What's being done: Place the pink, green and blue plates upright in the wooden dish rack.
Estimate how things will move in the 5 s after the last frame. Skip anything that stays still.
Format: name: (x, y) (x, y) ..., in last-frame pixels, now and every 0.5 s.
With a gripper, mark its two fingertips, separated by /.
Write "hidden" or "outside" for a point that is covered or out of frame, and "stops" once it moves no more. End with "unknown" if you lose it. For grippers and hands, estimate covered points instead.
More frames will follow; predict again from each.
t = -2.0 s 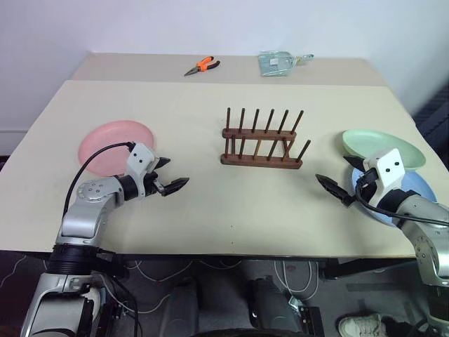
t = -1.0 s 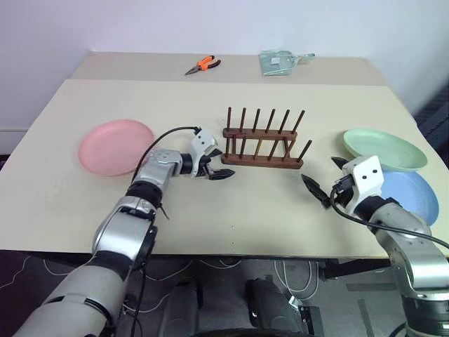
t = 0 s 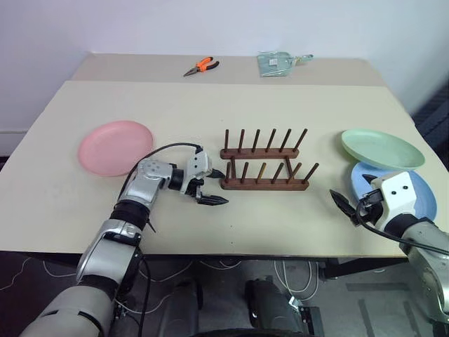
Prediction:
wooden dish rack: (265, 164) (272, 165) (267, 148) stops
pink plate: (116, 147) (116, 147) (116, 147) (116, 147) (122, 147) (133, 145) (186, 119) (242, 96) (311, 77) (326, 90) (319, 117)
left gripper: (225, 176)/(229, 201) (232, 200)/(232, 207) (240, 173)/(242, 178) (198, 146)/(208, 162) (93, 146)/(97, 152) (101, 152)/(105, 154) (148, 111)/(152, 114) (199, 73)/(205, 74) (201, 101)/(216, 115) (221, 138)/(232, 159) (228, 145)/(239, 167)
right gripper: (362, 175)/(330, 190) (303, 197)/(300, 199) (300, 173)/(297, 175) (311, 166)/(288, 187) (300, 166)/(278, 188) (304, 158)/(281, 180) (296, 140)/(280, 153) (284, 122)/(275, 123) (306, 109)/(300, 109) (316, 114)/(309, 115) (325, 119)/(304, 128)

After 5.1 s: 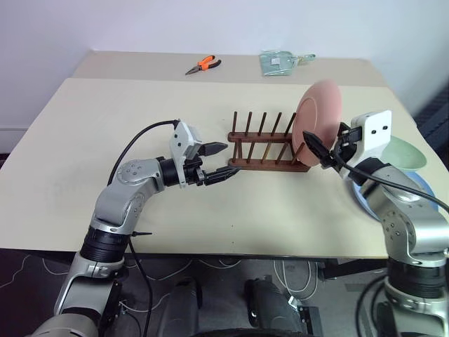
green plate: (384, 150) (384, 150) (394, 130) (405, 56) (301, 78) (288, 124) (285, 123) (282, 122) stops
blue plate: (395, 194) (395, 194) (394, 194) (392, 191) (396, 192) (396, 192) (399, 192) (403, 192) (392, 183) (320, 142) (247, 102)
left gripper: (228, 145)/(240, 168) (232, 146)/(244, 169) (228, 142)/(242, 164) (198, 130)/(215, 147) (201, 140)/(216, 157) (206, 145)/(221, 164) (216, 149)/(229, 170) (225, 153)/(237, 176) (227, 153)/(238, 176) (211, 153)/(224, 174) (195, 154)/(209, 171)
right gripper: (327, 120)/(302, 131) (362, 143)/(348, 147) (394, 147)/(390, 143) (390, 87)/(385, 87) (294, 93)/(288, 93) (298, 119)/(277, 121) (329, 151)/(317, 150) (360, 183)/(356, 180) (368, 188)/(370, 183) (309, 140)/(307, 137) (250, 92)/(243, 91)

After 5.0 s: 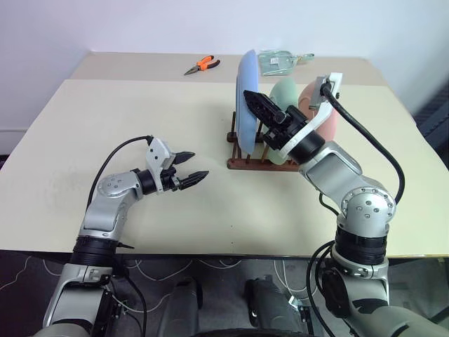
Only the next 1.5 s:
blue plate: (247, 102) (246, 110) (245, 116) (243, 119)
left gripper: (195, 154)/(209, 171) (187, 154)/(201, 172) (176, 156)/(191, 172) (170, 157)/(185, 173)
right gripper: (250, 92)/(243, 91) (297, 118)/(280, 122) (351, 149)/(323, 159) (380, 168)/(347, 182)

